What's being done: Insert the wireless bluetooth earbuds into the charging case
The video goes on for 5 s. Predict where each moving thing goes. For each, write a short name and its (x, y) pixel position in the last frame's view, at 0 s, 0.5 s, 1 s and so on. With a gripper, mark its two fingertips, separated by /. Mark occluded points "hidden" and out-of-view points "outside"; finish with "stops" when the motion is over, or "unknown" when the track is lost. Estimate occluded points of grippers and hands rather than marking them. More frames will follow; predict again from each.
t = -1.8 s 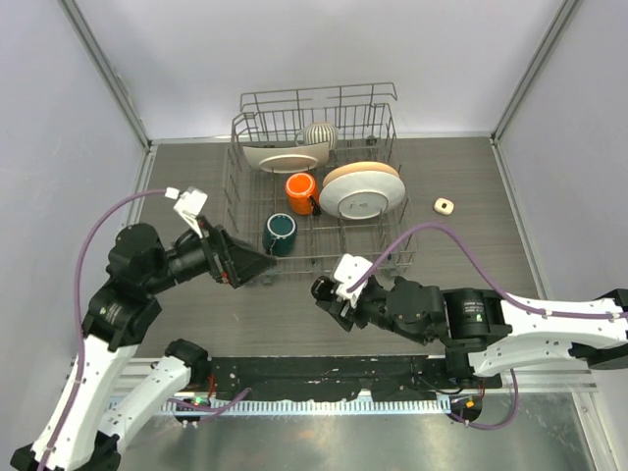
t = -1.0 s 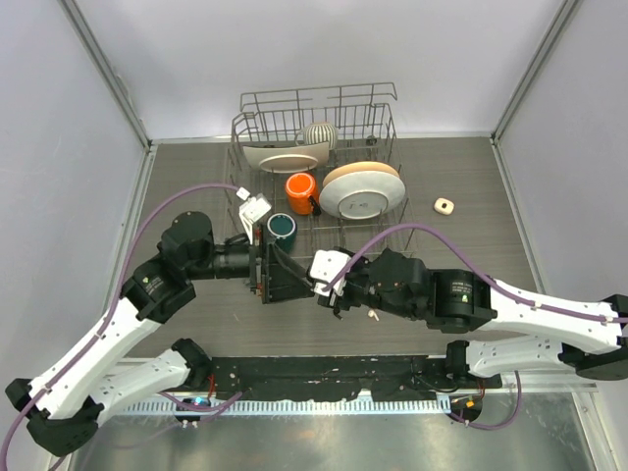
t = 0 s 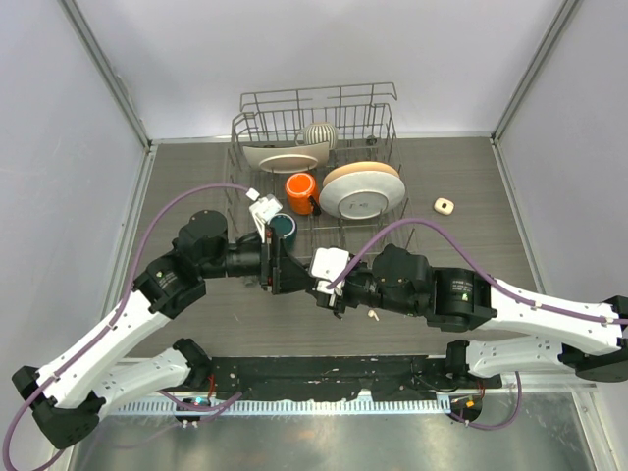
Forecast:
black charging case: (309, 279) (306, 276) (285, 259) (271, 251) (273, 256) (276, 261) (280, 261) (283, 259) stops
robot's left gripper: (311, 275)/(318, 282) (311, 276)/(315, 279) (281, 258)/(287, 262) (271, 249)/(278, 254) (266, 254)/(273, 259) (276, 262)/(282, 268) (283, 259)/(288, 267) (284, 257)/(288, 265) (285, 255)/(289, 264) stops
robot's right gripper: (307, 288)/(314, 264) (306, 287)/(313, 262) (334, 256)/(362, 231) (345, 231)/(374, 227) (339, 235)/(361, 237) (320, 248)/(337, 257) (306, 243)/(313, 257) (295, 248)/(302, 267) (287, 247)/(292, 265) (284, 249)/(287, 262) (284, 248)/(284, 261)

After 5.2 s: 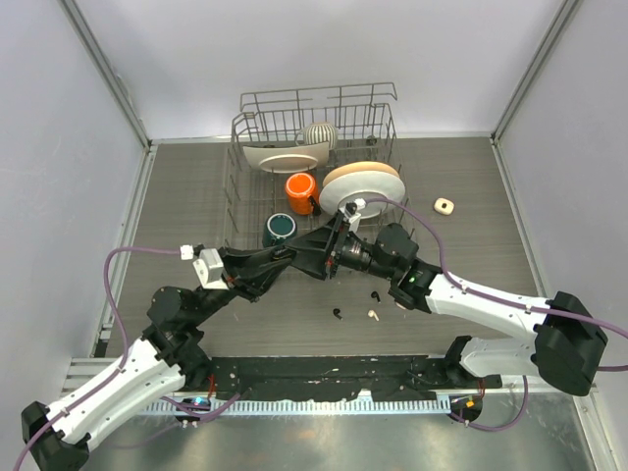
black charging case: (284, 254) (279, 258) (263, 267) (258, 273) (258, 277) (259, 282) (263, 285) (272, 284) (272, 285) stops
robot's left gripper: (284, 249)/(290, 258) (283, 256)/(288, 264) (263, 264)/(268, 273) (256, 270)/(261, 280) (257, 273)/(262, 283) (259, 278)/(263, 288) (263, 281)/(267, 291) (273, 280)/(277, 290) (274, 282)/(277, 292) stops
robot's right gripper: (284, 246)/(284, 260) (287, 253)/(289, 269) (315, 259)/(333, 258) (331, 252)/(361, 247) (336, 262)/(364, 248) (324, 272)/(350, 254) (289, 294)/(308, 266) (279, 294)/(298, 265) (276, 288)/(296, 260) (274, 277)/(296, 252) (271, 278)/(291, 253)

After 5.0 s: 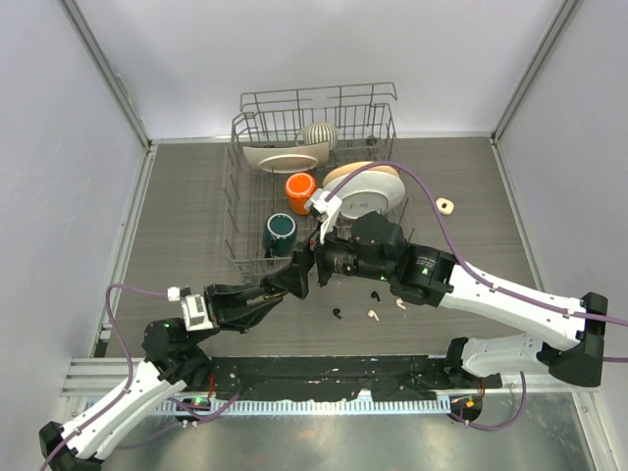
robot's right gripper: (271, 278)/(291, 253) (310, 251)/(335, 231) (368, 280)/(388, 275) (366, 288)/(397, 283) (372, 281)/(403, 277) (376, 280)/(406, 277) (374, 282)/(395, 280) (372, 296)/(387, 294) (370, 289)/(384, 287) (368, 287)/(380, 286) (373, 293)/(385, 293)

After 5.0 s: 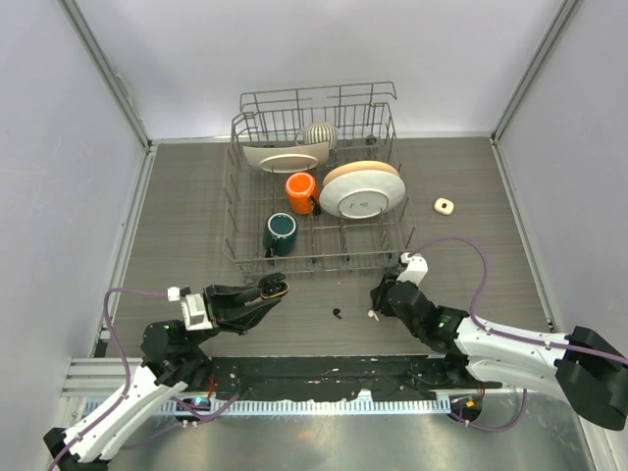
robot's right gripper: (373, 292)/(384, 292) (370, 291)/(381, 292) (367, 300)/(377, 300) (365, 293)/(379, 294) (369, 297)/(381, 299) (369, 293)/(382, 295) (373, 293)/(380, 294) (361, 297)/(368, 297) (349, 312)/(357, 310) (342, 312)/(355, 310) (347, 314)/(358, 313)

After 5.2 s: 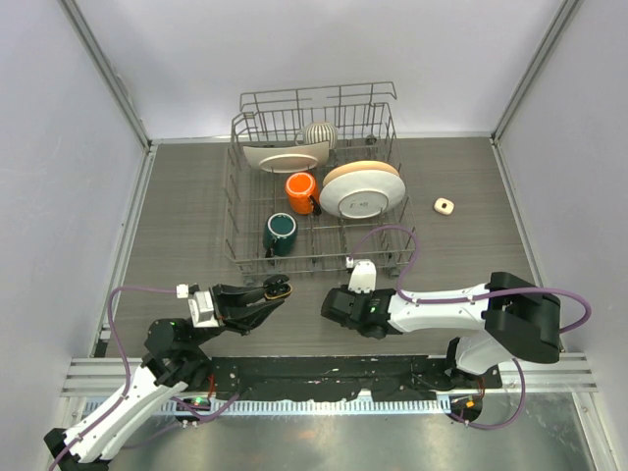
black charging case: (278, 287) (277, 286) (274, 281) (269, 275) (268, 274) (268, 275) (267, 275) (266, 276) (268, 279) stops
black earbud: hidden hidden hidden hidden hidden (289, 261) (284, 264) (272, 271) (271, 274) stops
robot's left gripper: (279, 288)/(282, 297) (279, 288)/(282, 297) (275, 282)/(279, 291) (271, 275)/(275, 283) (270, 275)/(274, 283) (270, 275)/(274, 284) (270, 276)/(274, 285) stops
robot's right gripper: (348, 313)/(358, 313) (351, 313)/(357, 313) (344, 288)/(351, 287) (336, 266)/(343, 263) (315, 262)/(322, 258) (292, 264)/(299, 258) (278, 267)/(284, 261) (269, 272)/(276, 266) (273, 273)/(279, 267) stops

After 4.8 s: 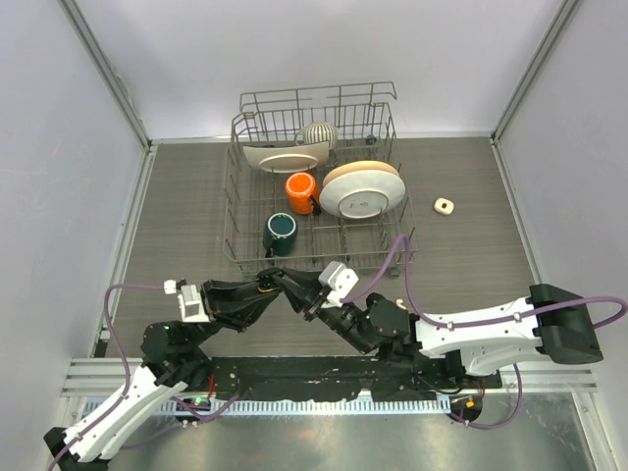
robot's right gripper: (275, 276)/(281, 269) (274, 277)/(279, 270) (273, 280)/(279, 273) (259, 290)/(278, 265) (285, 255)/(310, 238) (281, 279)/(297, 276) (275, 285)/(283, 285) (271, 287)/(274, 287) (270, 286)/(275, 286) (265, 285)/(274, 283) (263, 285)/(270, 286)

